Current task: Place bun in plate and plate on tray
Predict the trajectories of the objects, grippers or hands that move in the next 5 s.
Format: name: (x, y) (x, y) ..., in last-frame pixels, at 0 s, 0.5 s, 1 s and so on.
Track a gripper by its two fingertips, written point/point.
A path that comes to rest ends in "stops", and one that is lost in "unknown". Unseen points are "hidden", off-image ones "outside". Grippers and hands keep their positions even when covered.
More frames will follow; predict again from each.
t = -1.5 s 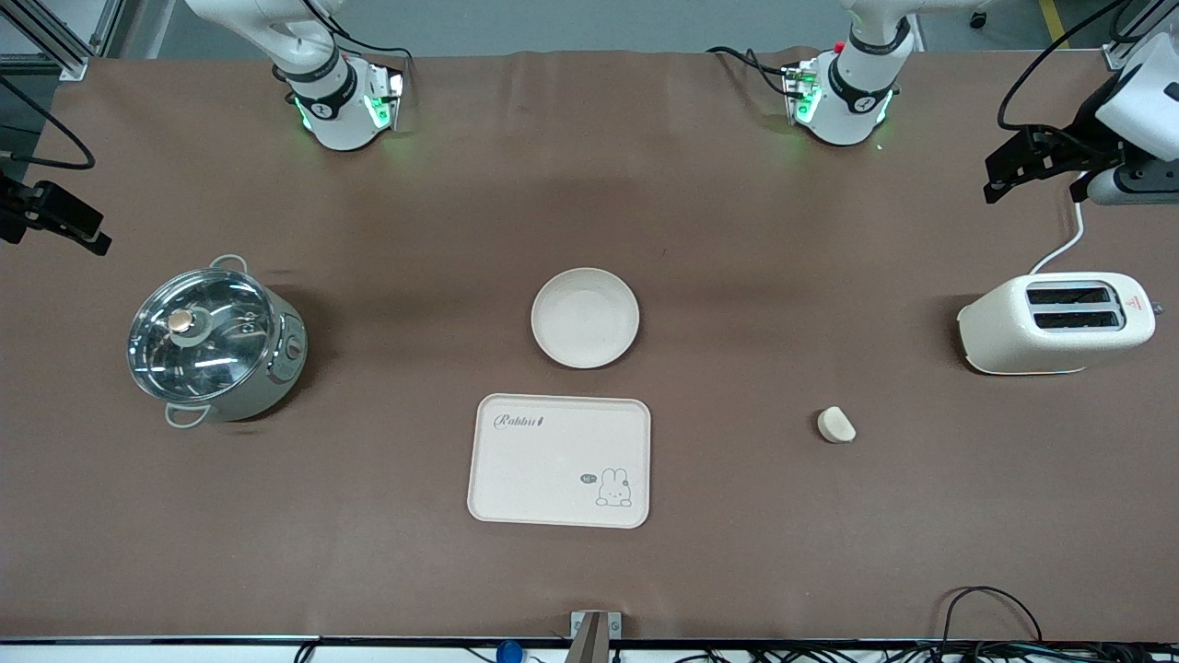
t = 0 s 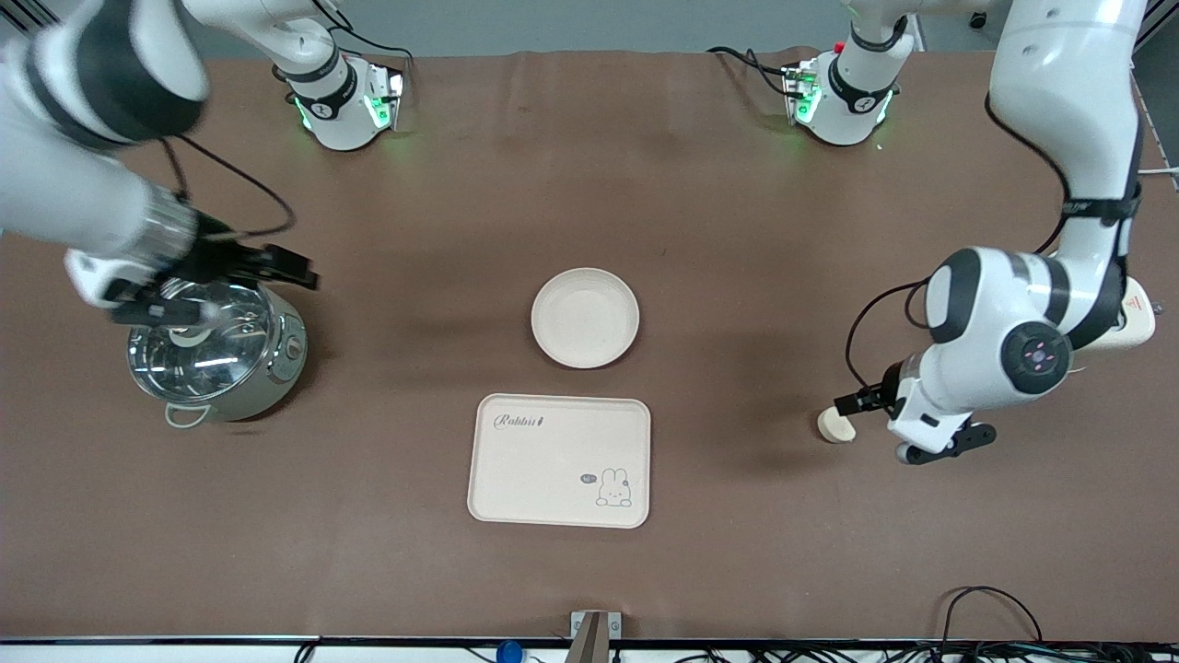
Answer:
small white bun: (836, 425) (836, 425) (836, 425) (787, 409) hidden hidden hidden (601, 315) (602, 315) (616, 318) (607, 365)
round cream plate: (586, 317) (586, 317) (586, 317) (586, 317) (586, 317) (586, 317) (586, 317) (586, 317) (587, 317) (600, 320) (590, 365)
robot's left gripper: (845, 405)/(896, 389) (821, 434)/(863, 415) (822, 434)/(843, 424) (773, 418)/(789, 409) (644, 358)/(660, 348) (594, 324)/(612, 312) (575, 333)/(614, 307) (656, 373)/(706, 344) (859, 355)/(926, 337) (973, 260)/(1056, 253) (999, 187)/(1082, 185)
robot's right gripper: (257, 283)/(312, 283) (384, 304)/(431, 308) (436, 324)/(480, 329) (484, 318)/(527, 320) (498, 317)/(539, 318) (507, 314)/(539, 315) (517, 311)/(541, 311) (524, 312)/(540, 311) (533, 311)/(539, 311) (542, 312)/(544, 312) (540, 348)/(542, 349)

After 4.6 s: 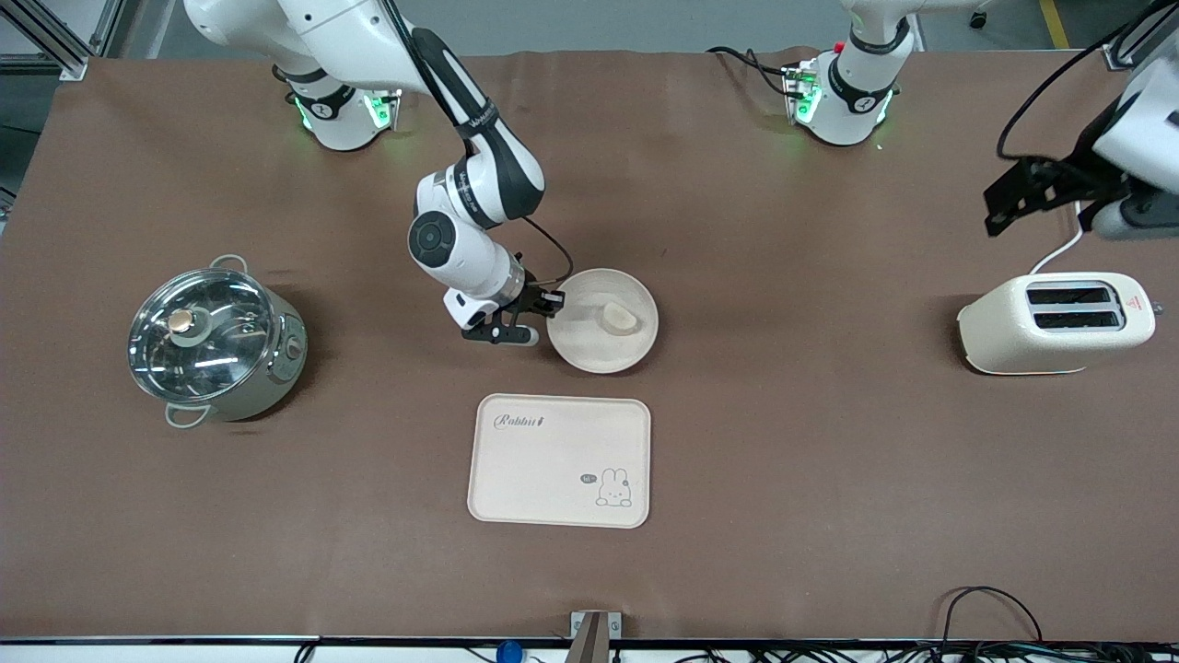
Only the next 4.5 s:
small white bun: (619, 319) (603, 379) (574, 434) (569, 457) stops
round cream plate: (602, 320) (586, 379) (557, 434) (554, 457) stops
robot's left gripper: (988, 234)/(1074, 230) (992, 182)/(1075, 180) (984, 185)/(1065, 184) (977, 195)/(1057, 194) (975, 198)/(1055, 198) (977, 200)/(1057, 199) (980, 200)/(1060, 199) (981, 200)/(1061, 199) stops
robot's right gripper: (549, 313)/(551, 313) (529, 366)/(531, 366) (505, 417)/(506, 417) (502, 436)/(503, 437) (501, 437)/(508, 439) (486, 436)/(525, 447) (330, 367)/(385, 379) (160, 274)/(225, 295) (20, 195)/(93, 217) outside/(57, 197)

